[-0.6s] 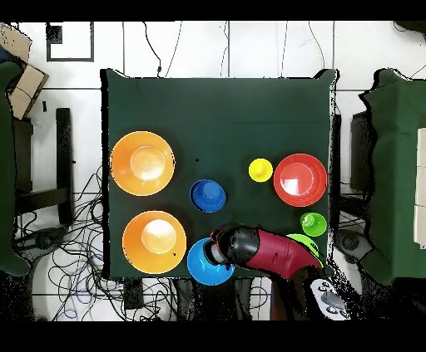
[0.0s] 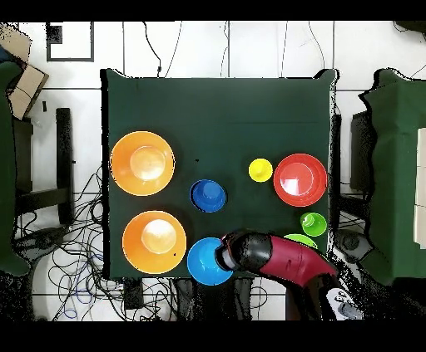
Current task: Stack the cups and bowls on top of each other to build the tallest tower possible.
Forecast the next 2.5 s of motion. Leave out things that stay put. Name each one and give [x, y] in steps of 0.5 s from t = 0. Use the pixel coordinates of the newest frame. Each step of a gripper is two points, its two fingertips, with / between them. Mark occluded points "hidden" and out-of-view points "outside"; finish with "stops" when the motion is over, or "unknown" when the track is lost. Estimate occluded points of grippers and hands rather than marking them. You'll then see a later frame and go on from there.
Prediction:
gripper: [231, 244]/[238, 256] [230, 244]/[237, 255] [226, 244]/[233, 255] [218, 244]/[226, 254] [213, 244]/[221, 254] [212, 247]/[220, 257]

